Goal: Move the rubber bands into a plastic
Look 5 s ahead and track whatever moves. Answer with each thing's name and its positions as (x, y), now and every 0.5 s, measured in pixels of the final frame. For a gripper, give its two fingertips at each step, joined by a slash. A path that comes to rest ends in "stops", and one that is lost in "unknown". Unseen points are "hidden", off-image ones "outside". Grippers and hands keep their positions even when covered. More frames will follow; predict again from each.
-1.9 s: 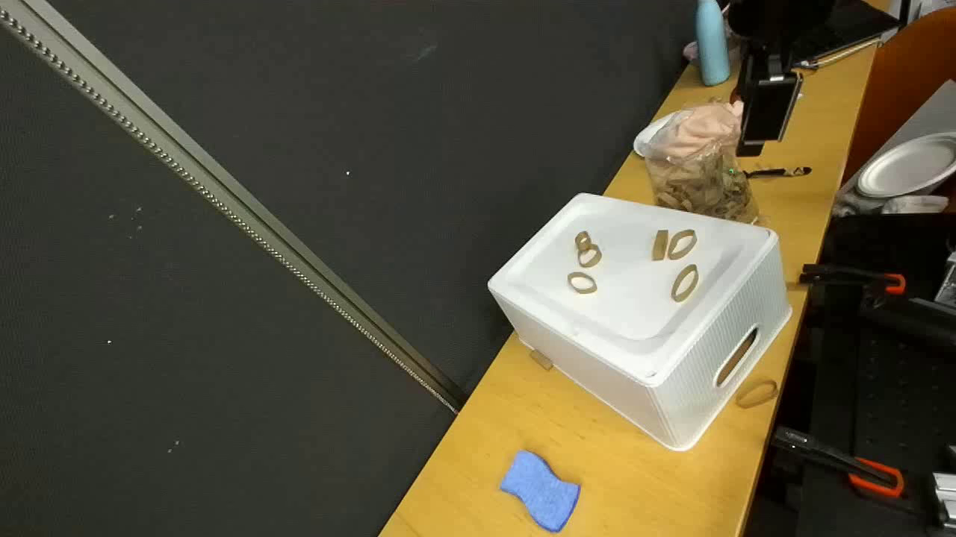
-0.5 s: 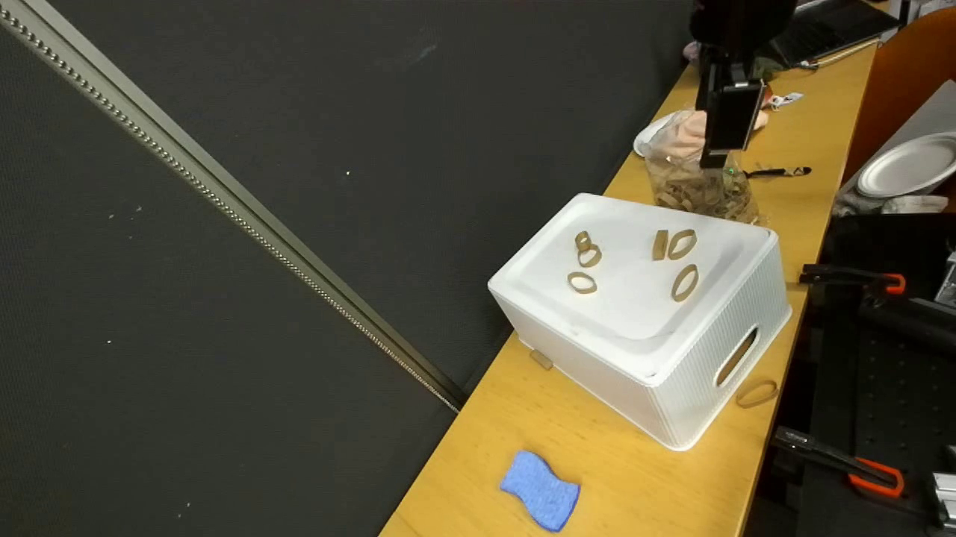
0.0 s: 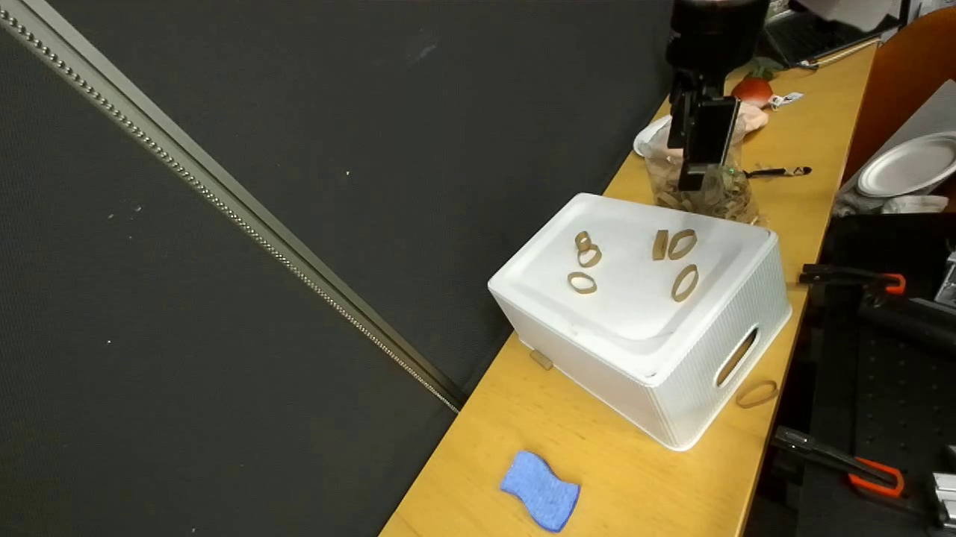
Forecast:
tan rubber band: (681, 245) (681, 245) (681, 245) (681, 245) (681, 245) (680, 245) (676, 247) (668, 229) (661, 211) (658, 164) (669, 127)
gripper: (677, 148)/(689, 188) (675, 170)/(685, 207) (673, 197)/(684, 236) (669, 215)/(683, 256) (675, 229)/(692, 271) (674, 237)/(691, 273) (673, 250)/(679, 263) (675, 257)/(675, 258) (663, 222)/(663, 223) (654, 169)/(655, 170) (670, 124)/(670, 124)

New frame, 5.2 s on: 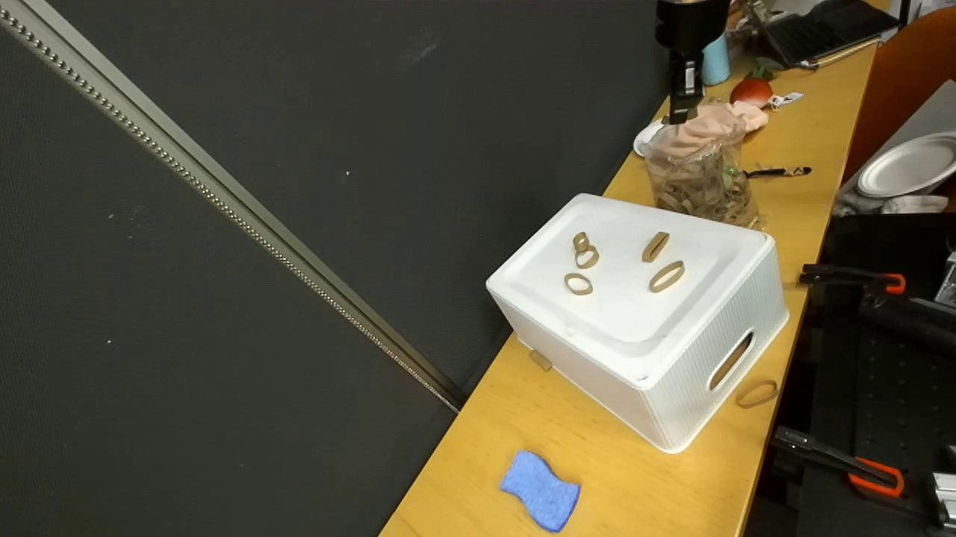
tan rubber band: (677, 116) (681, 143) (684, 173) stops
gripper: (677, 120)/(677, 120) (683, 111)/(684, 125) (656, 129)/(663, 166) (643, 165)/(654, 199) (656, 189)/(667, 221) (655, 215)/(668, 248) (652, 226)/(667, 260) (651, 237)/(668, 271) (654, 246)/(666, 269) (654, 254)/(655, 257) (649, 239)/(650, 240)

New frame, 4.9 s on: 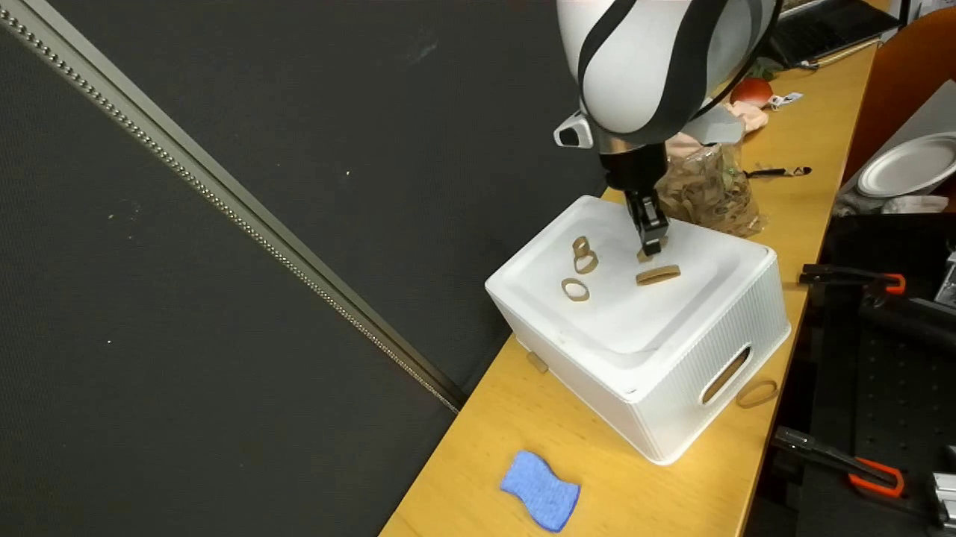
tan rubber band: (650, 251) (646, 178) (670, 141) (687, 136) (692, 176) stops
gripper: (652, 249)/(653, 251) (647, 181)/(648, 182) (676, 128)/(676, 129) (692, 126)/(694, 134) (695, 124)/(703, 152) (651, 157)/(666, 195) (641, 201)/(660, 237) (650, 228)/(672, 264) (649, 245)/(671, 280) (654, 264)/(664, 280) (659, 272)/(659, 273)

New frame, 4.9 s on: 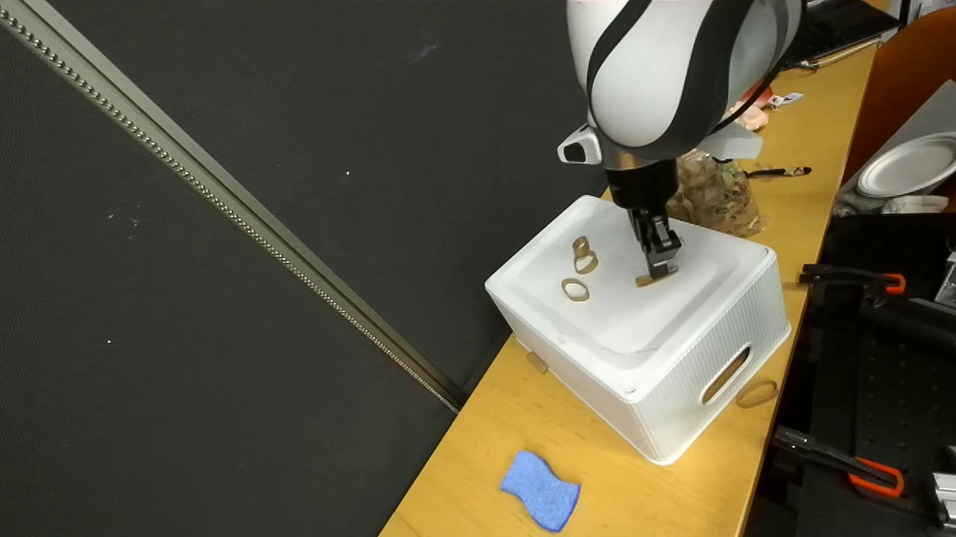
long tan rubber band: (656, 276) (652, 258) (667, 189) (685, 139) (698, 146) (695, 172) (692, 186) stops
gripper: (659, 273)/(659, 273) (654, 253)/(654, 253) (654, 172)/(654, 173) (694, 132)/(694, 133) (705, 128)/(705, 129) (701, 117)/(708, 136) (637, 110)/(647, 140) (606, 161)/(616, 185) (606, 191)/(623, 216) (587, 220)/(607, 247) (570, 232)/(592, 261)

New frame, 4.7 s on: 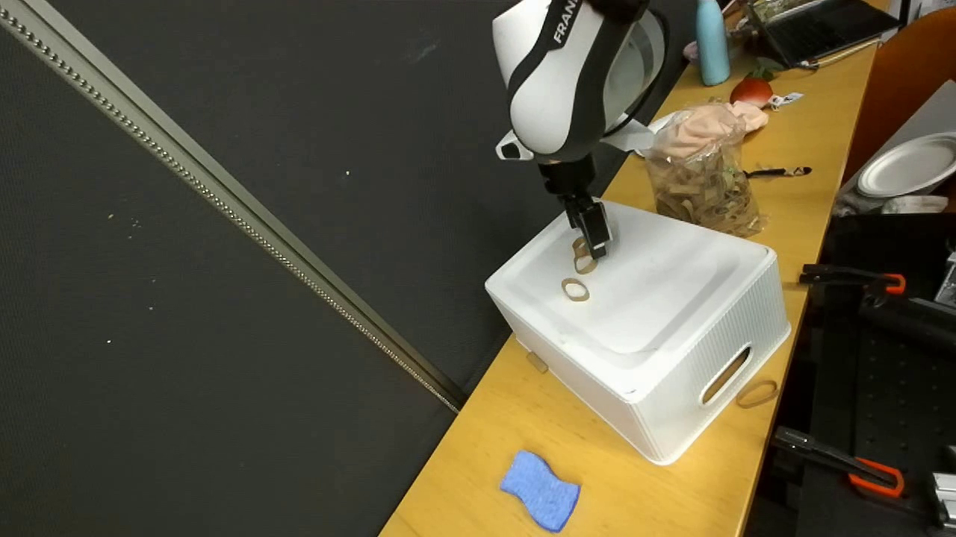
twisted tan rubber band: (584, 255) (583, 256) (583, 256) (578, 258) (576, 252) (585, 218) (640, 157) (687, 127) (686, 124) (684, 148) (682, 181)
gripper: (578, 226)/(599, 254) (571, 233)/(593, 262) (576, 242)/(595, 264) (583, 254)/(588, 260) (585, 252)/(586, 253) (582, 213)/(583, 214) (639, 143)/(640, 144) (699, 116)/(700, 117) (698, 112)/(698, 114) (686, 107)/(697, 130) (640, 117)/(657, 155)

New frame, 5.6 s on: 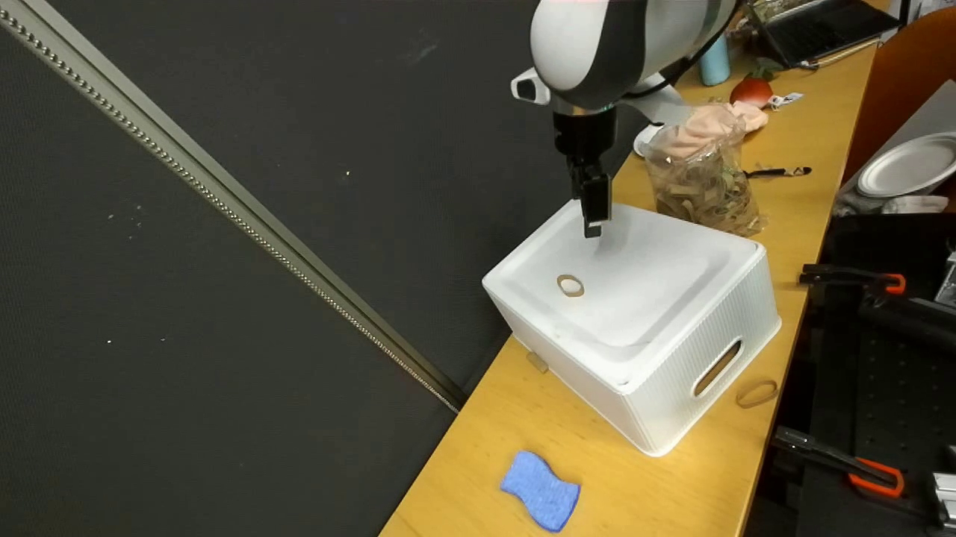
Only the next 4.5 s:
tan rubber band: (571, 285) (571, 285) (571, 289) (565, 281) (563, 280) (563, 280) (563, 280) (566, 284) (565, 285) (561, 263)
gripper: (580, 199)/(593, 234) (564, 247)/(575, 281) (553, 262)/(563, 294) (555, 272)/(559, 284) (557, 259)/(557, 259) (572, 249)/(575, 258) (571, 246)/(581, 273) (572, 265)/(582, 290) (574, 279)/(576, 284) (570, 265)/(570, 265)

